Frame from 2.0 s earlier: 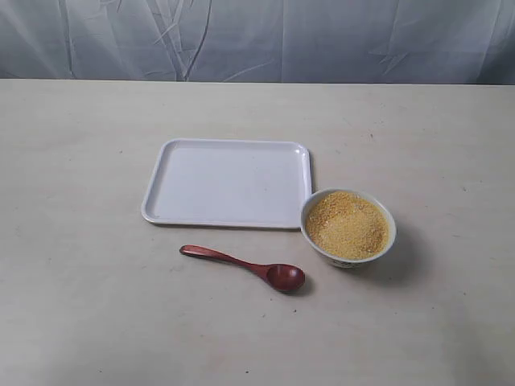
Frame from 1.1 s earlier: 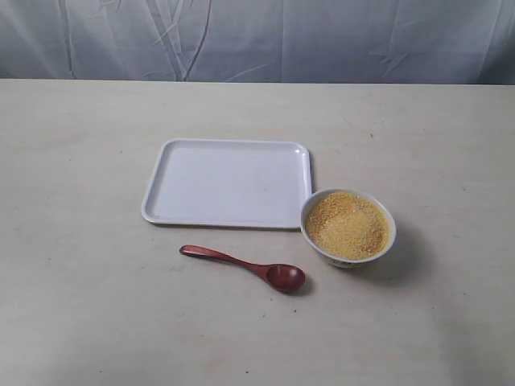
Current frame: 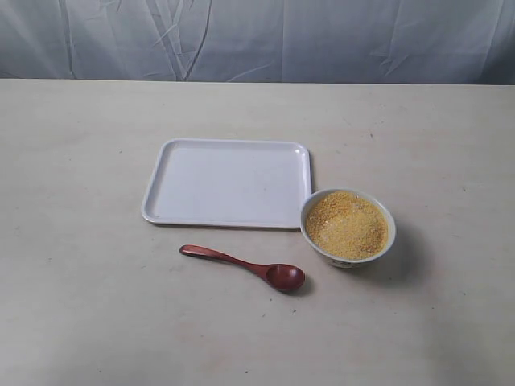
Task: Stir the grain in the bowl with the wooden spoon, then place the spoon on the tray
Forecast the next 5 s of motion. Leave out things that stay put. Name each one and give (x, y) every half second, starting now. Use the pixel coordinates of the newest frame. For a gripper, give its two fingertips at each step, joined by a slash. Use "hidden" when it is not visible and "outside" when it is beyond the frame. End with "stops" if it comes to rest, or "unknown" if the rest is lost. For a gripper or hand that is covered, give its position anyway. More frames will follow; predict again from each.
dark red wooden spoon: (249, 268) (249, 268) (249, 268) (249, 268) (249, 268) (249, 268) (249, 268) (249, 269) (248, 261) (262, 208) (320, 178)
robot's right gripper: outside (439, 161)/(439, 161) (269, 200)/(269, 200) (202, 245)/(202, 245) (190, 258)/(190, 258) (205, 259)/(205, 258) (197, 265)/(207, 242) (225, 268)/(241, 240) (223, 266)/(227, 259) (244, 184)/(250, 179) (313, 146)/(320, 143)

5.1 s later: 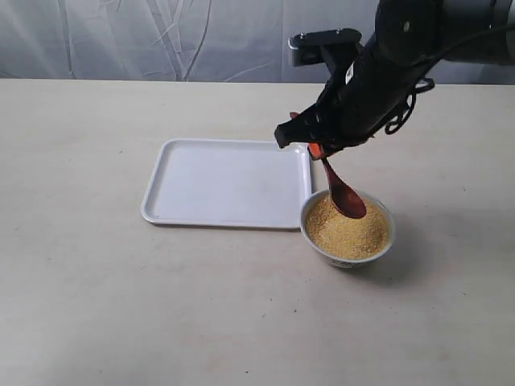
dark red wooden spoon: (332, 172) (326, 188) (330, 198) (327, 201) (327, 201) (327, 201) (332, 195) (355, 157) (357, 151) (358, 150) (373, 140)
robot's right gripper: (312, 153)/(320, 150) (316, 167)/(324, 167) (317, 181)/(333, 181) (337, 151)/(357, 152) (347, 134)/(356, 143) (330, 149)/(340, 164) (313, 161)/(316, 165) (333, 109)/(334, 113) (330, 123)/(333, 123) (324, 104)/(327, 102) (310, 100)/(315, 99)

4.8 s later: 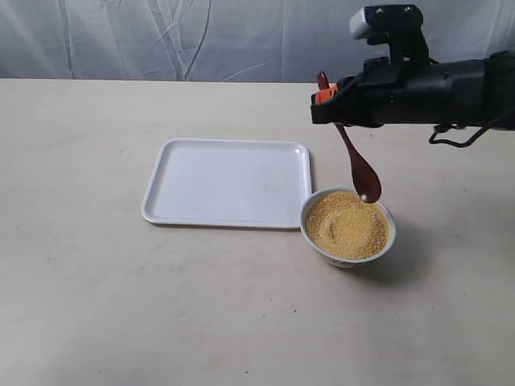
dark red wooden spoon: (352, 145) (405, 133) (371, 155) (365, 159) (366, 150) (364, 150) (350, 165) (357, 158) (362, 172) (355, 169) (366, 170)
robot's right gripper: (311, 101)/(316, 99) (384, 81)/(390, 82) (301, 101)/(306, 101) (335, 110)/(341, 110) (337, 111)/(343, 112) (367, 79)/(372, 80) (345, 126)/(349, 126) (348, 96)/(353, 96) (348, 128)/(353, 127) (339, 128)/(343, 128) (355, 111)/(360, 111)

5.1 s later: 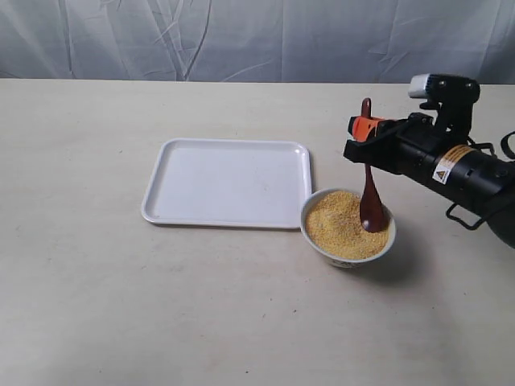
dark red wooden spoon: (369, 171) (352, 178) (358, 166) (349, 155) (344, 119) (303, 87) (238, 107) (226, 133) (227, 156) (228, 174) (229, 177)
robot's right gripper: (354, 122)/(359, 121) (338, 131)/(342, 131) (335, 118)/(339, 117) (329, 104)/(333, 104) (321, 75)/(325, 75) (268, 34)/(272, 33) (188, 93)/(191, 93) (182, 91)/(185, 92) (179, 136)/(181, 136) (182, 150)/(194, 148) (183, 137)/(203, 134)

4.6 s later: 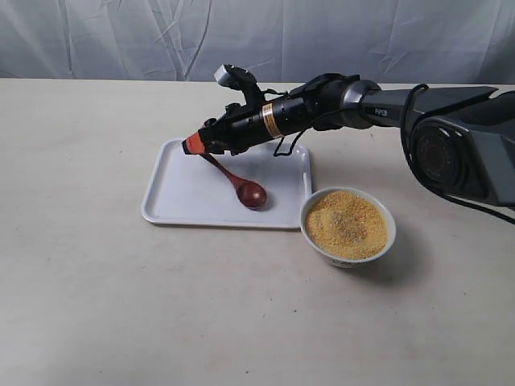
robot's right gripper: (183, 148)/(197, 146) (180, 124)/(200, 122) (241, 11)/(241, 11) outside (379, 64)/(379, 64) (468, 106)/(469, 105) outside outside outside outside outside

